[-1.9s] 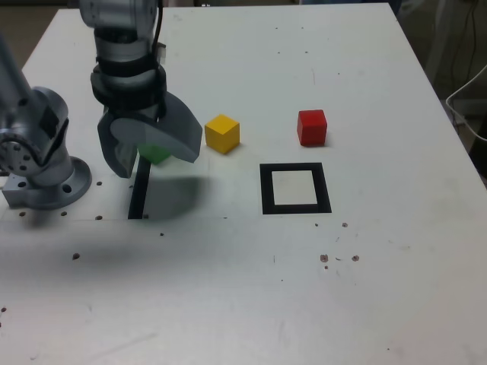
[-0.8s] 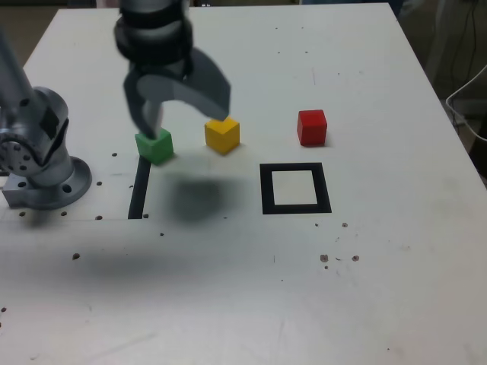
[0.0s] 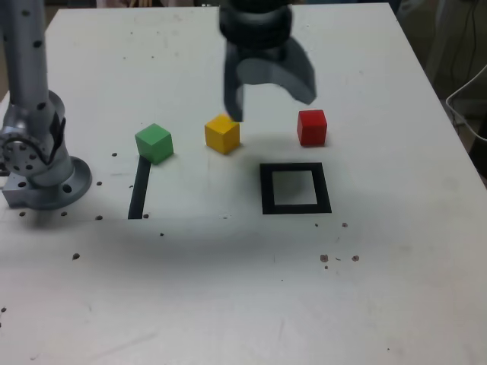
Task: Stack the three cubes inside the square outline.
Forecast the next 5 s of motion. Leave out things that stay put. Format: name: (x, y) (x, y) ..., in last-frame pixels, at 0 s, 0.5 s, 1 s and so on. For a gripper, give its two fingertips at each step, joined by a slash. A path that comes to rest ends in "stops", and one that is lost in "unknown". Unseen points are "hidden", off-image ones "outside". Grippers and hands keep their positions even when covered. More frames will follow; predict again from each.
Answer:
red cube: (312, 128) (312, 128) (312, 128) (312, 128) (312, 128) (308, 127) (291, 129) (287, 166) (291, 178) stops
gripper: (309, 115)/(244, 111) (330, 109)/(269, 103) (335, 122)/(283, 116) (334, 134)/(292, 129) (317, 135)/(297, 133) (310, 133)/(299, 132) (294, 134)/(281, 132) (290, 171)/(277, 170) (298, 186)/(283, 185) (331, 189)/(273, 184) (338, 175)/(272, 170)

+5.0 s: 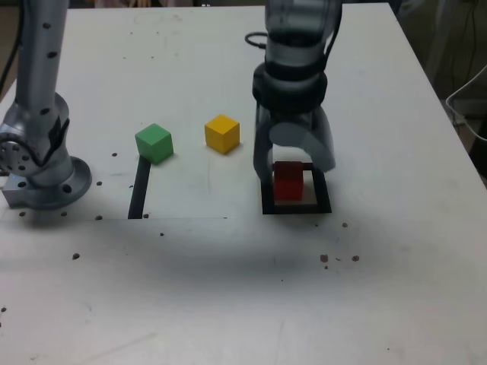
yellow cube: (222, 134) (222, 134) (222, 134) (222, 134) (222, 134) (218, 134) (215, 134) (224, 136) (245, 119) (277, 134) (293, 149)
gripper: (338, 175)/(272, 170) (302, 118)/(235, 117) (265, 117)/(204, 100) (236, 128)/(186, 97) (237, 137)/(194, 109) (230, 137)/(205, 123) (212, 135)/(204, 130) (218, 134)/(214, 132) (238, 118)/(235, 117) (267, 133)/(264, 133) (281, 151)/(278, 150)

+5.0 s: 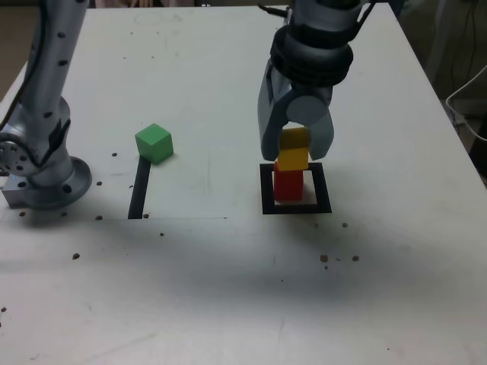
yellow cube: (293, 149) (290, 154) (292, 157) stops
gripper: (281, 151)/(278, 150) (282, 157)/(274, 156) (298, 166)/(272, 163) (340, 165)/(275, 158) (324, 154)/(258, 146) (301, 142)/(231, 130) (241, 152)/(182, 118) (191, 137)/(136, 101) (181, 152)/(129, 120) (160, 157)/(126, 136) (155, 147)/(142, 140)

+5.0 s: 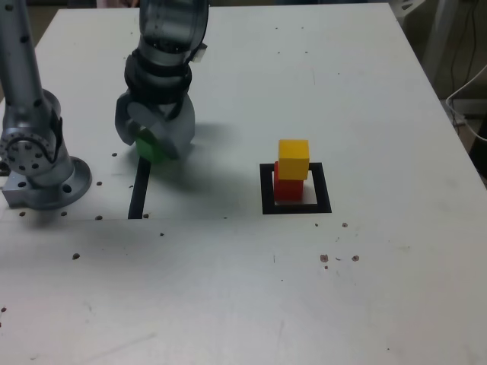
green cube: (153, 144) (156, 130) (177, 105) (226, 82) (278, 87) (288, 99) (287, 113) (287, 125) (289, 129) stops
gripper: (155, 147)/(142, 140) (149, 141)/(145, 139) (165, 101)/(163, 99) (231, 66)/(229, 66) (261, 80)/(261, 80) (272, 104)/(272, 104) (270, 118)/(268, 118) (277, 121)/(273, 120) (280, 126)/(274, 125) (286, 127)/(274, 125) (320, 135)/(270, 128)

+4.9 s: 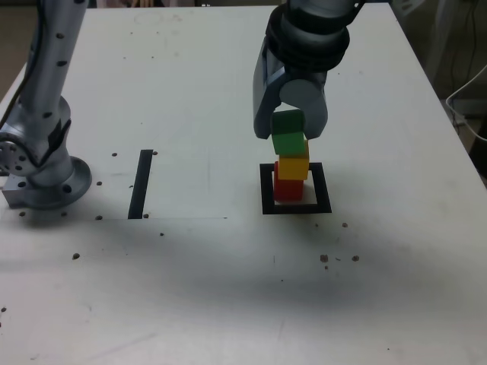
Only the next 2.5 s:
gripper: (311, 134)/(271, 128) (336, 136)/(268, 126) (333, 130)/(265, 120) (309, 122)/(236, 112) (258, 134)/(186, 125) (195, 176)/(128, 163)

